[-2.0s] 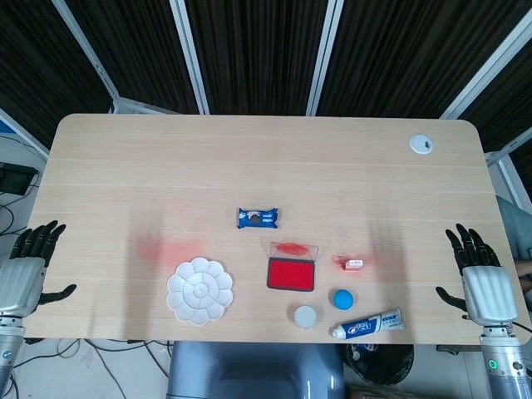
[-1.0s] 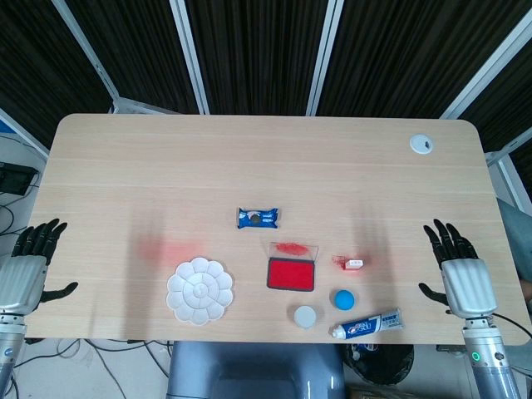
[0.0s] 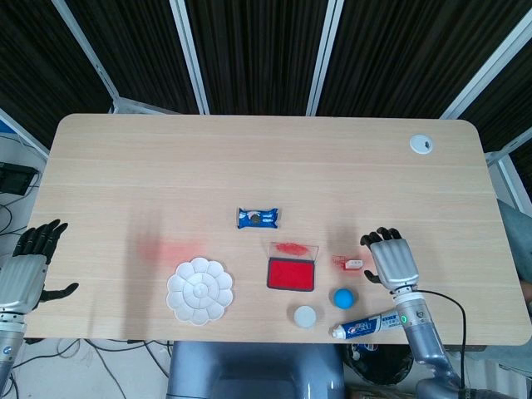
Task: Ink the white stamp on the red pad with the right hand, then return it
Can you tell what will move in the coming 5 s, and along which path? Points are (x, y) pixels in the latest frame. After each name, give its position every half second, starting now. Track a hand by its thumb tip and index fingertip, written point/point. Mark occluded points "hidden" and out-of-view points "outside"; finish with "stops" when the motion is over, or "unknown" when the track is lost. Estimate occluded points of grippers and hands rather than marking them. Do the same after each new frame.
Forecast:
white stamp: (353, 265) (353, 265) (353, 265) (353, 265) (353, 265) (353, 265) (350, 262) (324, 269) (299, 272) (293, 272) (291, 273)
right robot hand: (365, 272)/(362, 243) (355, 270)/(352, 247) (352, 269)/(349, 254) (351, 269)/(350, 259) (351, 269)/(350, 259) (350, 268)/(350, 259) (347, 265)/(346, 255) (322, 273)/(321, 264) (297, 276)/(295, 267) (291, 276)/(289, 267) (289, 277)/(287, 268)

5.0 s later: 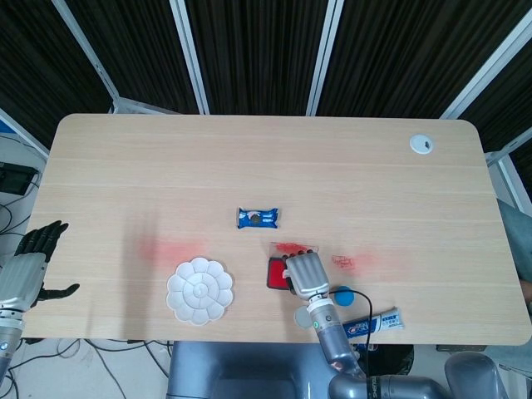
white stamp: (291, 273) (292, 273) (290, 272) (286, 272) (284, 275) (283, 277) (284, 275) (297, 269) (333, 265) (350, 260) (345, 261)
right robot hand: (288, 277)/(287, 268) (289, 278)/(288, 268) (288, 276)/(286, 267) (284, 277)/(282, 267) (282, 279)/(280, 269) (281, 281)/(279, 271) (282, 279)/(280, 269) (294, 273)/(294, 263) (331, 269)/(331, 259) (348, 264)/(348, 254) (343, 264)/(343, 254)

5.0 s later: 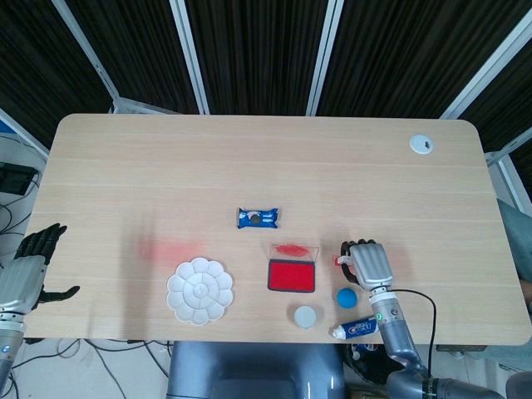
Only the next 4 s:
right robot hand: (343, 264)/(343, 254) (342, 263)/(342, 253) (344, 263)/(345, 253) (347, 263)/(348, 253) (349, 263)/(349, 254) (350, 264)/(351, 254) (351, 266)/(351, 256) (351, 267)/(350, 251) (349, 272)/(347, 234)

